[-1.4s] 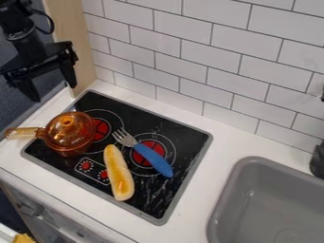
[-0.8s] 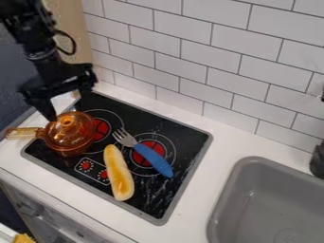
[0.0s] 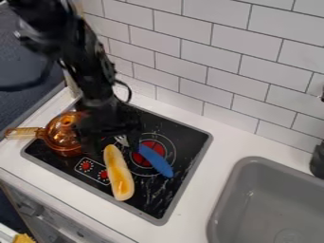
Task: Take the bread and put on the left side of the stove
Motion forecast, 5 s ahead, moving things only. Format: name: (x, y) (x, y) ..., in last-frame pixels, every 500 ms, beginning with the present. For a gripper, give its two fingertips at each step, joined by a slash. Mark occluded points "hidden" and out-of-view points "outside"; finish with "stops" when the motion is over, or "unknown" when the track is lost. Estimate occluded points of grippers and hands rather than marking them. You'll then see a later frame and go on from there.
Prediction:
toy bread loaf: (118, 172) (119, 173) (118, 174) (120, 166) (119, 137) (109, 106) (105, 97) (107, 101) (108, 105) stops
black robot gripper: (95, 158)/(135, 150) (99, 163)/(132, 157) (103, 166)/(129, 161) (107, 157)/(132, 153) (103, 132)/(130, 125) (92, 106)/(116, 97) (89, 99)/(110, 90) (89, 104)/(111, 93) (89, 110)/(113, 97) (88, 107)/(115, 91) (85, 86)/(110, 66)

